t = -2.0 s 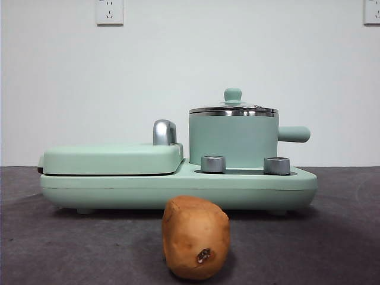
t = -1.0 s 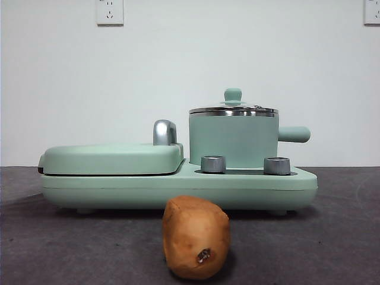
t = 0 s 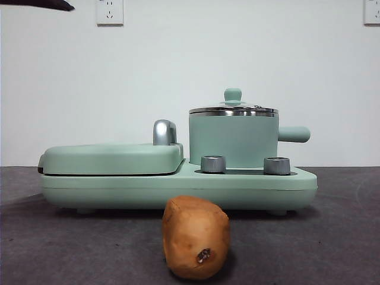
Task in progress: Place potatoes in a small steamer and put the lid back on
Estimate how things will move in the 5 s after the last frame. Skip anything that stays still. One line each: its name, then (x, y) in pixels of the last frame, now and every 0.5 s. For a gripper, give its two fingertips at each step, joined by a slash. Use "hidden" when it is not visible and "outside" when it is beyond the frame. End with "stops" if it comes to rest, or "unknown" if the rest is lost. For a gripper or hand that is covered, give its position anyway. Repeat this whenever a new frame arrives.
glass lid with green knob: (233, 105) (233, 105) (233, 105) (233, 105) (233, 105) (234, 105) (235, 105) (224, 95) (190, 65) (152, 60) (125, 63)
left gripper: (75, 8)/(83, 0) (119, 6)/(133, 0) (163, 17)/(189, 1) (199, 54)/(234, 31) (215, 89)/(250, 76) (225, 99)/(256, 94) (226, 100)/(243, 99) (216, 88)/(233, 88) (182, 54)/(199, 54) (145, 48)/(162, 49) (119, 52)/(135, 53)
right gripper: outside outside outside outside outside outside outside outside (285, 0)/(328, 42) (202, 54)/(267, 95) (150, 152)/(235, 172)

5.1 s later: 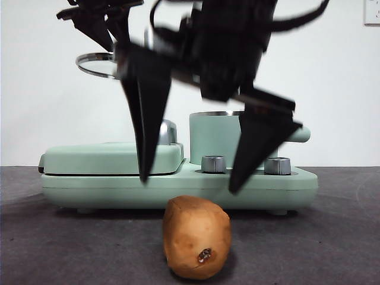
glass lid with green knob: (119, 64) (114, 55) (111, 52) (110, 52) (110, 51) (112, 51) (112, 51) (112, 51) (123, 50) (154, 49) (194, 50)
orange-brown potato: (196, 237) (196, 226) (197, 212) (210, 108) (227, 92) hidden hidden hidden hidden hidden hidden
left gripper: (113, 52)/(129, 53) (108, 43)/(126, 45) (105, 40)/(123, 42) (104, 39)/(122, 41) (104, 39)/(122, 41) (106, 39)/(124, 41) (106, 39)/(124, 41) (106, 39)/(125, 41) (116, 37)/(135, 39) (147, 36)/(165, 36) (187, 36)/(204, 34)
right gripper: (144, 182)/(233, 193) (156, 212)/(235, 210) (163, 215)/(227, 206) (188, 115)/(229, 111) (211, 99)/(240, 97) (217, 126)/(242, 124) (213, 117)/(246, 121) (216, 73)/(254, 81) outside outside outside

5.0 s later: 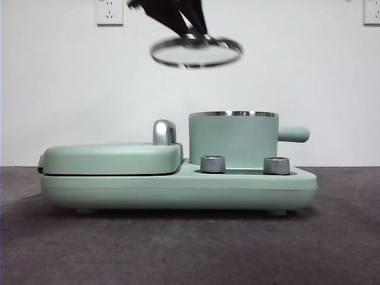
glass lid with green knob: (196, 50) (224, 84) (233, 101) (233, 103) stops
left gripper: (188, 36)/(206, 34) (216, 76)/(233, 73) (224, 96)/(242, 94) (225, 98)/(242, 97) (226, 100)/(243, 99) (197, 74)/(220, 69) (134, 15)/(167, 0) outside (28, 22)/(53, 0) outside outside

